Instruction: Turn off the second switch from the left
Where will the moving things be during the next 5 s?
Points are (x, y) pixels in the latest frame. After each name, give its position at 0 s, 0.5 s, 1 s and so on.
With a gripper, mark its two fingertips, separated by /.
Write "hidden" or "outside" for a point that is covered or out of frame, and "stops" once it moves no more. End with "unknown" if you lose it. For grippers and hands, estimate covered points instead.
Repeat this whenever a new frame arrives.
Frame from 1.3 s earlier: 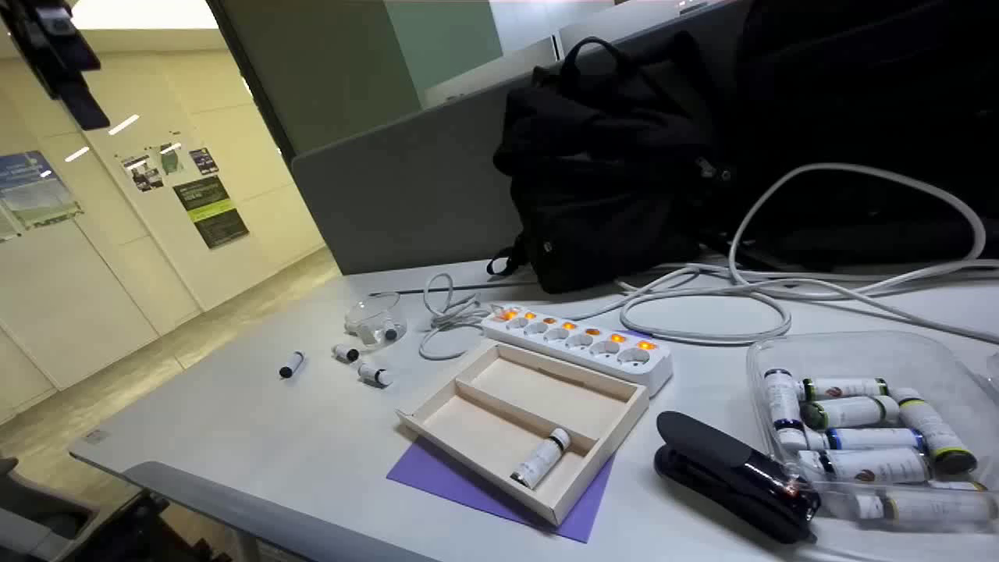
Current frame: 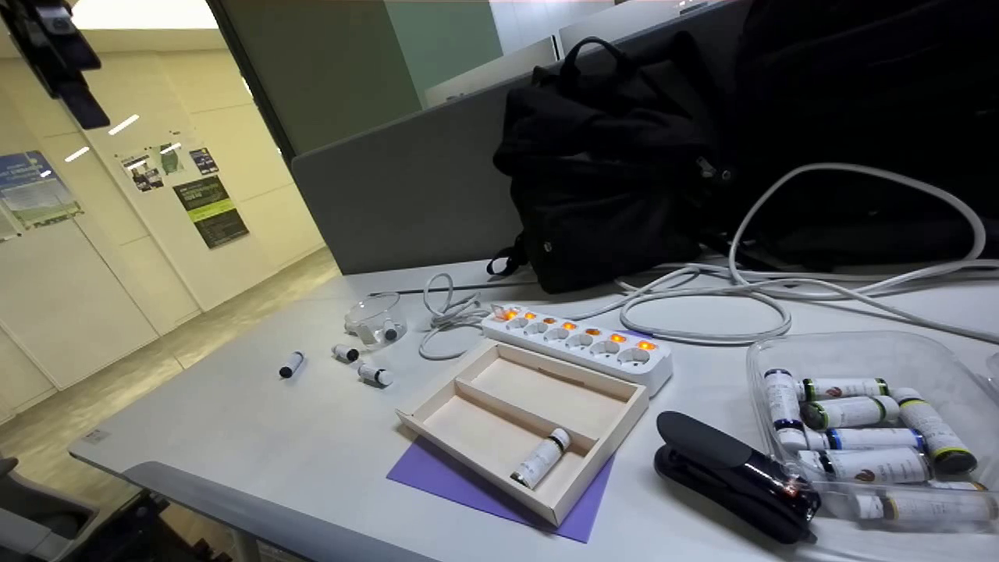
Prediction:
gripper: (88, 66)/(97, 121) (88, 66)/(97, 121) (92, 65)/(101, 120) (280, 120)/(262, 153) (359, 201)/(334, 223) (356, 194)/(331, 218) (395, 197)/(366, 219) (490, 224)/(471, 231) (517, 261)/(516, 261) stops

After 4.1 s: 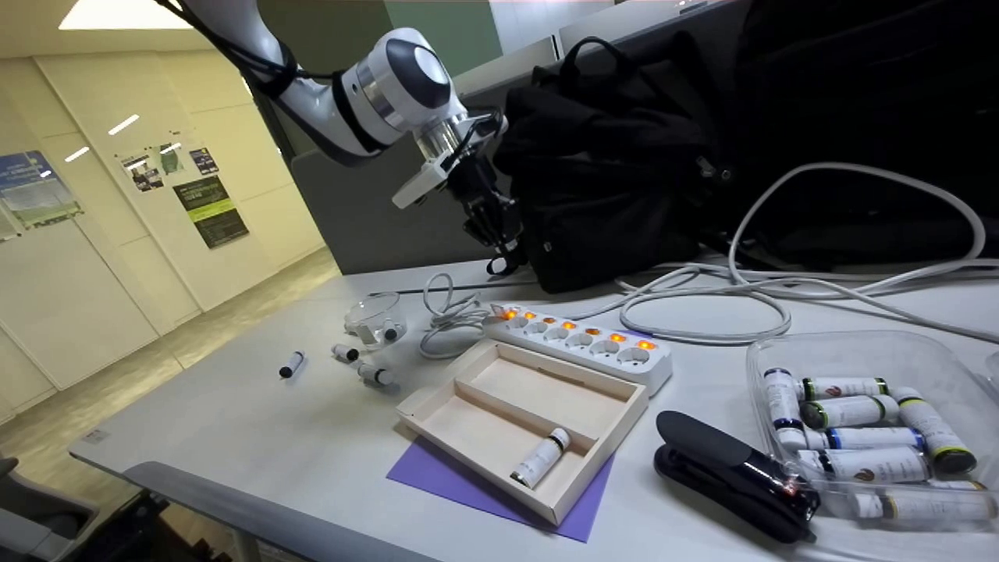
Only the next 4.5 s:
gripper: (517, 264)/(517, 264) (517, 263)/(517, 263) (518, 263)/(518, 263) (531, 278)/(531, 278) (534, 297)/(534, 297) (535, 307)/(535, 307) (536, 311)/(536, 311) (531, 312)/(531, 312) (528, 314)/(527, 314) (528, 238)/(525, 239)

